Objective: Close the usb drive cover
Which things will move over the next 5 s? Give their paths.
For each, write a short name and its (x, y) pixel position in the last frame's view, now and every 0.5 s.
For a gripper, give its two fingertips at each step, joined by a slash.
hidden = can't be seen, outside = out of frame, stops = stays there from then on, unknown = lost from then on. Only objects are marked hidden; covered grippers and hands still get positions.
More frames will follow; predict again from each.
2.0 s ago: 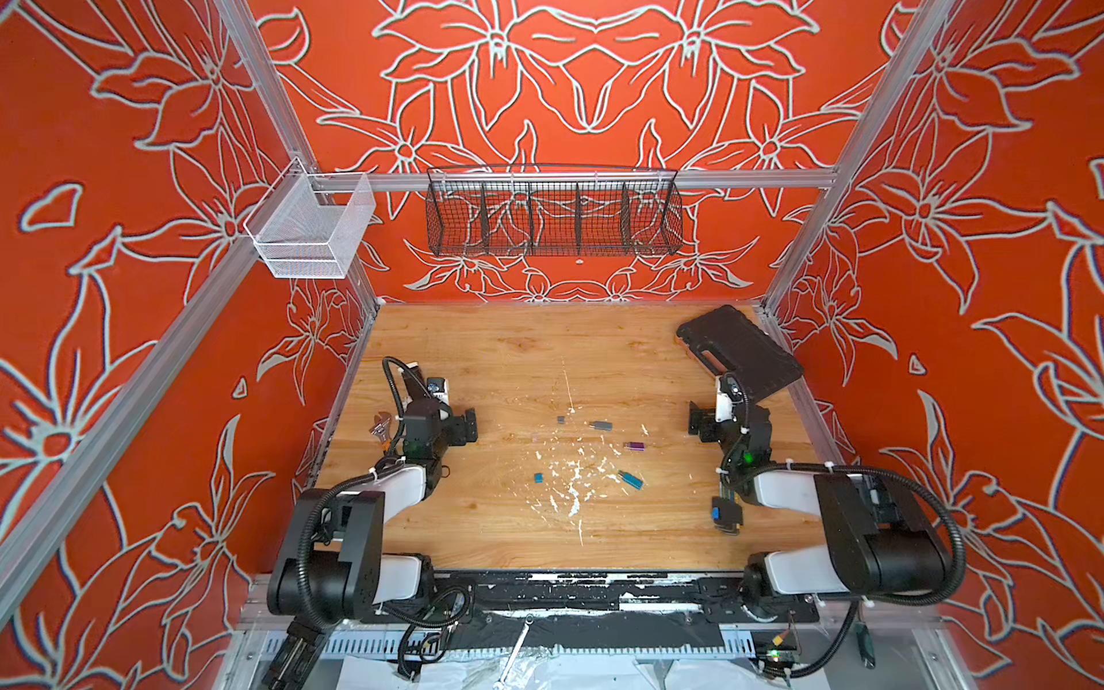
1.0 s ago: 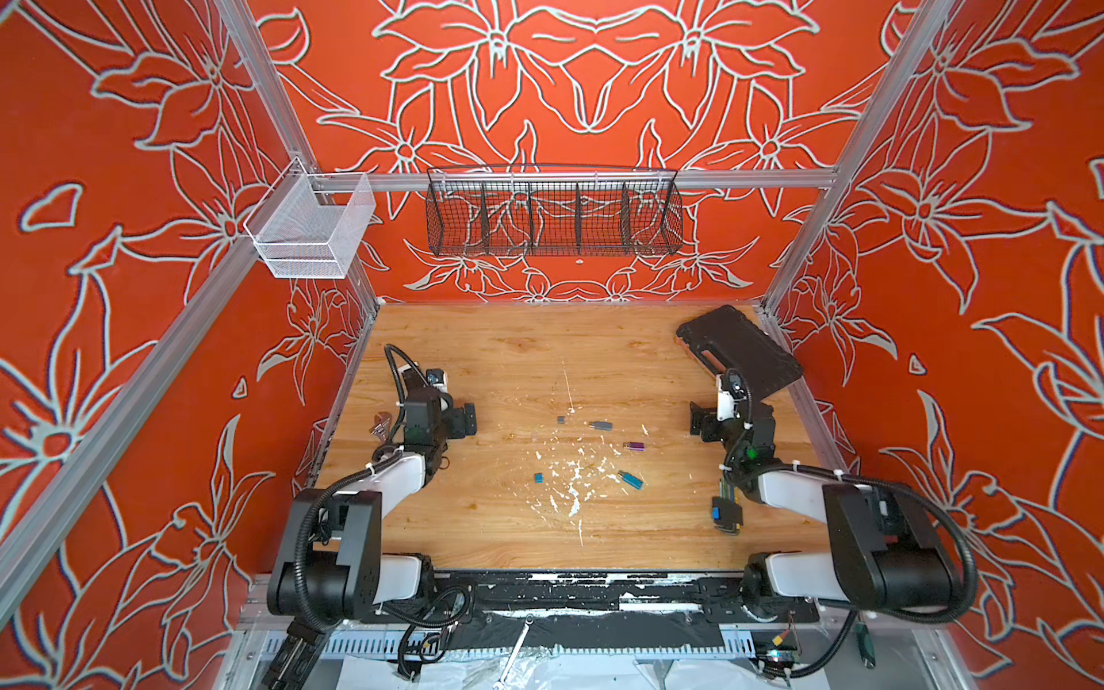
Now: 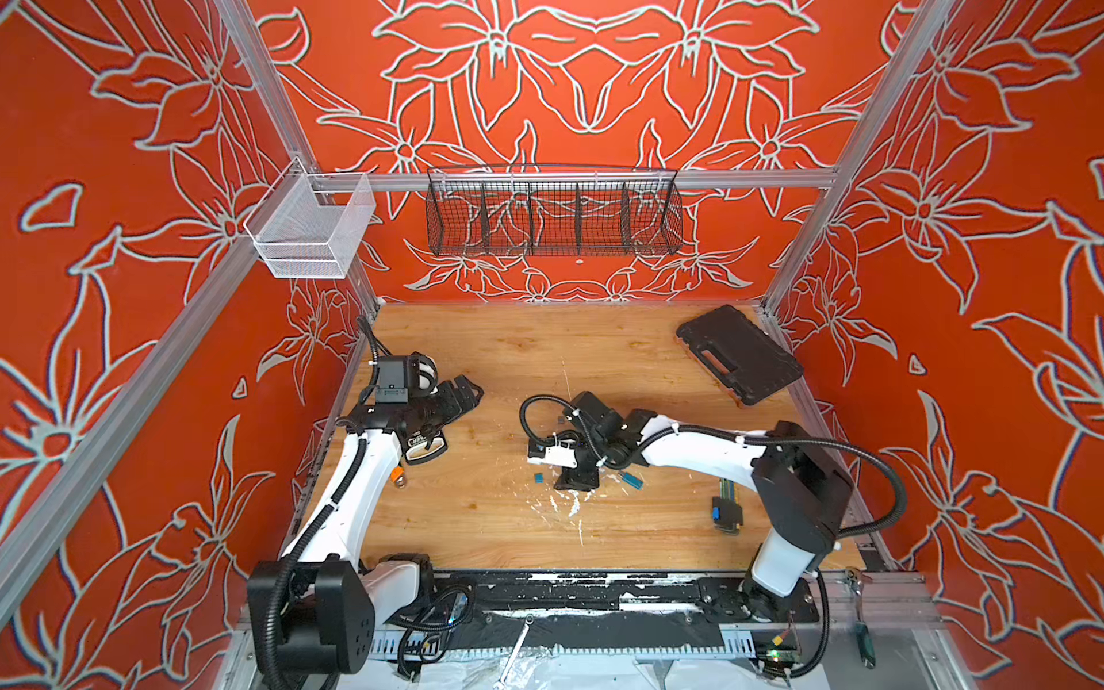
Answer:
teal usb cap: (538, 478) (538, 478) hidden hidden hidden hidden hidden (557, 471) (555, 461) (552, 452) (550, 447)
left gripper: (481, 398)/(474, 381) (474, 395)/(466, 379) (474, 395)/(464, 380) (473, 397)/(464, 381) (473, 397)/(464, 381) (473, 398)/(465, 383) (477, 415)/(476, 399) (484, 447)/(495, 429) (512, 459)/(520, 439) (534, 459)/(538, 441) (546, 456)/(548, 442)
right gripper: (557, 488)/(554, 471) (540, 486)/(540, 469) (538, 488)/(538, 471) (536, 486)/(538, 473) (536, 483)/(538, 474) (535, 482)/(537, 474) (540, 480)/(542, 472) (551, 477)/(551, 468) (551, 466)/(551, 457) (550, 457)/(550, 448) (549, 451)/(549, 443)

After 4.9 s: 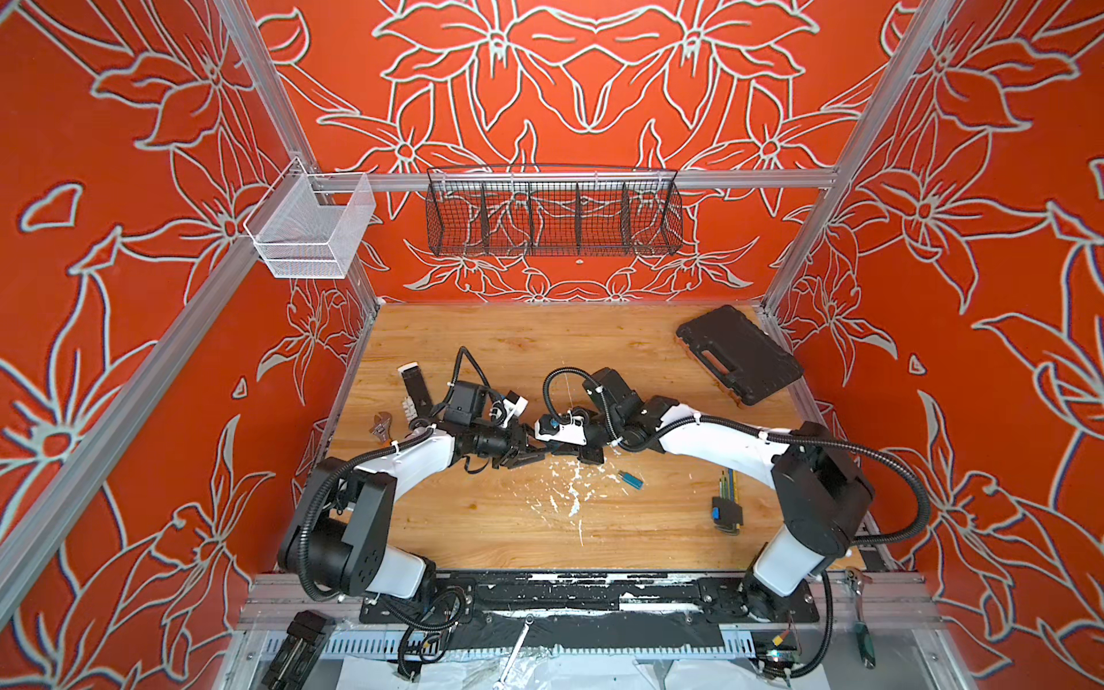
teal usb cap: (550, 447) hidden hidden hidden (555, 433) (559, 419) (554, 416) (552, 416) (551, 417) (551, 421) (555, 430)
teal usb drive: (630, 480) (630, 480) (630, 480) (630, 480) (630, 480) (630, 480) (630, 480) (630, 479) (630, 478) (624, 472) (602, 454)
left gripper: (545, 457)/(547, 442) (551, 451)/(552, 441) (554, 445)/(554, 440) (556, 442)/(556, 437) (557, 436)/(557, 431) (561, 421)/(561, 416) (555, 417)/(555, 412) (553, 418)/(553, 413) (552, 419)/(552, 414) (553, 424)/(553, 419) (557, 433)/(557, 428)
right gripper: (549, 452)/(549, 443) (551, 448)/(551, 441) (552, 447)/(552, 437) (558, 446)/(559, 432) (581, 431)/(585, 421) (637, 478)/(633, 462) (633, 483)/(631, 469) (627, 485)/(631, 473) (627, 482)/(631, 474) (622, 476)/(626, 469) (604, 461)/(607, 452)

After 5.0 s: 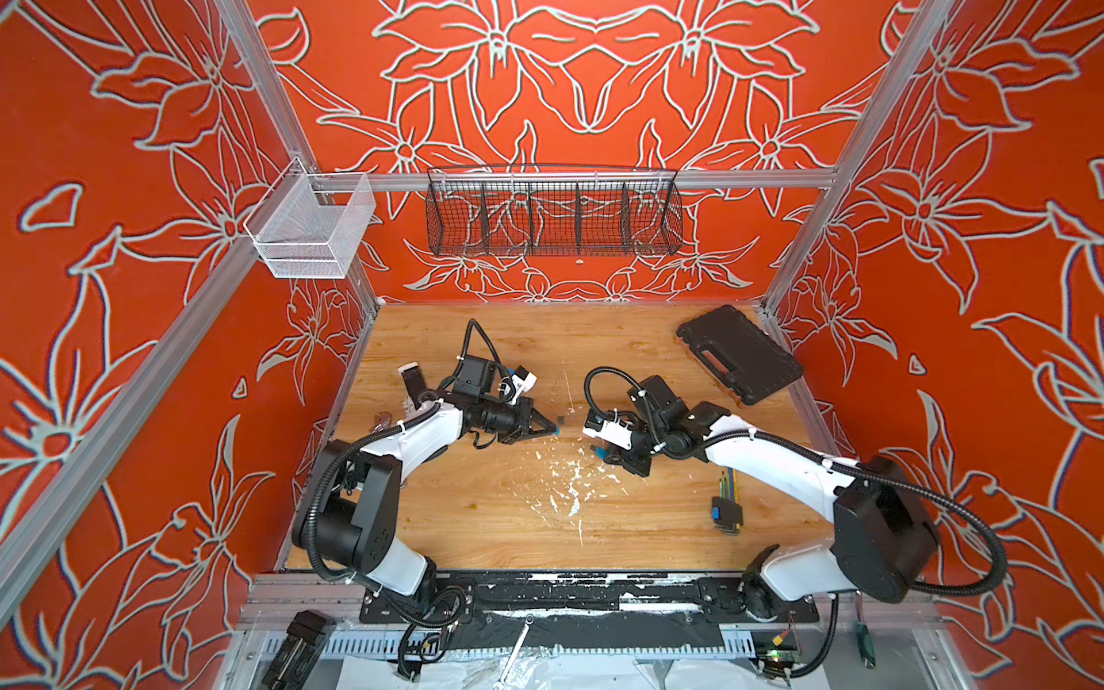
teal usb drive: (602, 454) (585, 447) stops
right gripper: (604, 461)/(607, 452) (586, 454)/(590, 445) stops

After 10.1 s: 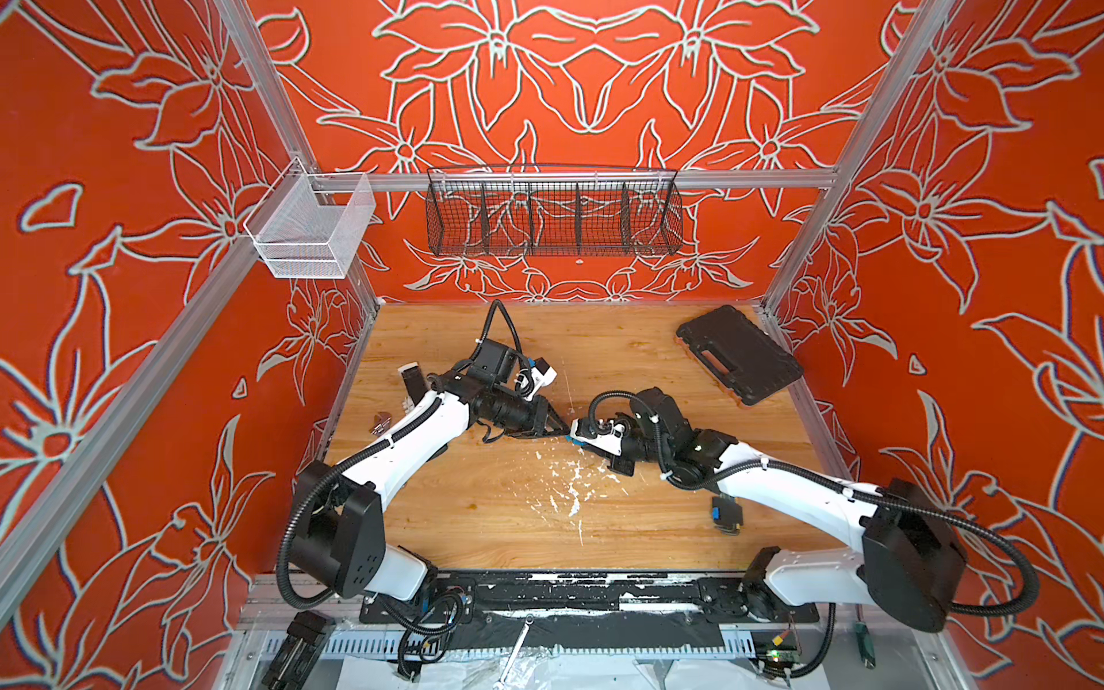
teal usb cap: (569, 436) (571, 436) (571, 436) (576, 433) (579, 431) (581, 430) (582, 433) (583, 439) (592, 460) (599, 474) (599, 474)
teal usb drive: (580, 442) (581, 443) (582, 441) (587, 438) (589, 436) (591, 436) (592, 439) (593, 444) (602, 464) (609, 476) (609, 476)
left gripper: (568, 436)/(571, 431) (569, 436)/(571, 431) (569, 436)/(571, 431) (573, 433)/(575, 426) (575, 431)/(577, 426) (577, 431)/(578, 425) (571, 428)/(572, 420) (559, 423)/(564, 413) (529, 420)/(541, 406) (523, 426)/(535, 412) (521, 403)/(533, 391)
right gripper: (581, 447)/(585, 440) (583, 448)/(586, 440) (583, 447)/(587, 440) (587, 443)/(590, 436) (589, 443)/(592, 435) (590, 442)/(594, 435) (591, 445)/(596, 437) (593, 450)/(597, 441) (605, 469)/(608, 460) (612, 481)/(614, 471) (593, 439)/(595, 425)

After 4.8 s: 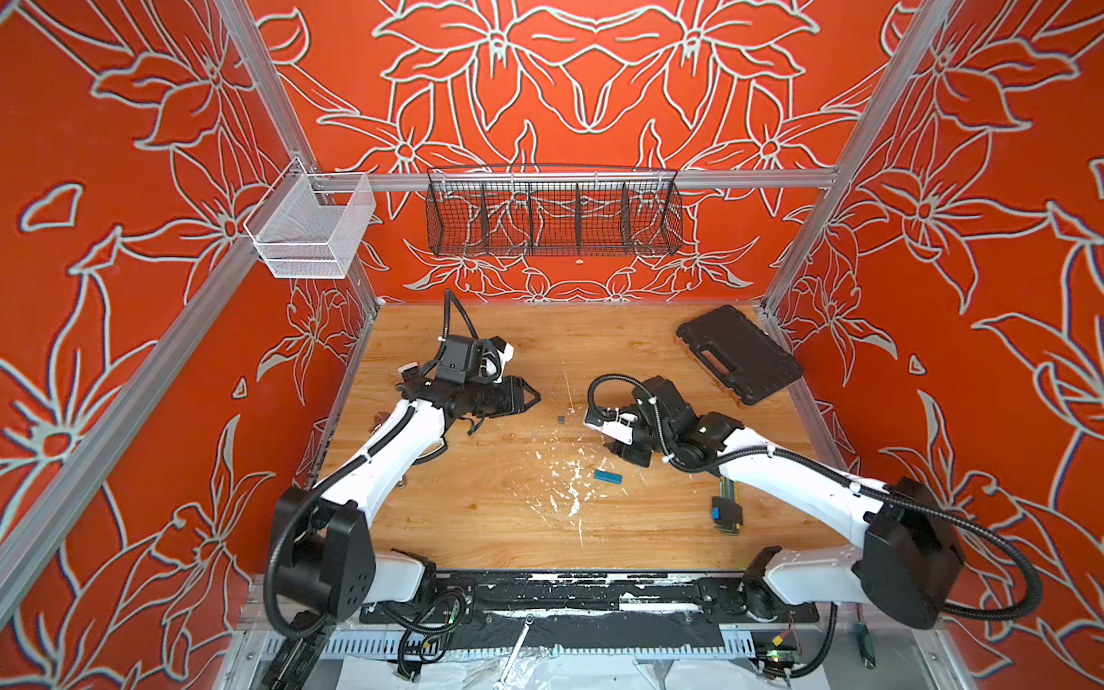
grey usb cap: (561, 419) (561, 419) hidden hidden hidden hidden hidden hidden hidden (534, 411) (533, 409)
left gripper: (528, 409)/(540, 397) (507, 393)/(519, 381) (479, 390)/(493, 376) (478, 395)/(492, 379) (478, 397)/(492, 381) (478, 397)/(492, 381) (480, 406)/(494, 391) (490, 414)/(501, 401) (510, 420)/(519, 407) (523, 419)/(529, 408) (526, 416)/(531, 405)
right gripper: (607, 450)/(609, 436) (565, 418)/(569, 404) (532, 427)/(535, 413) (535, 437)/(538, 422) (535, 443)/(537, 429) (533, 440)/(535, 431) (531, 436)/(533, 429) (531, 432)/(533, 425) (532, 421)/(533, 415) (532, 414)/(532, 407) (531, 412)/(531, 405)

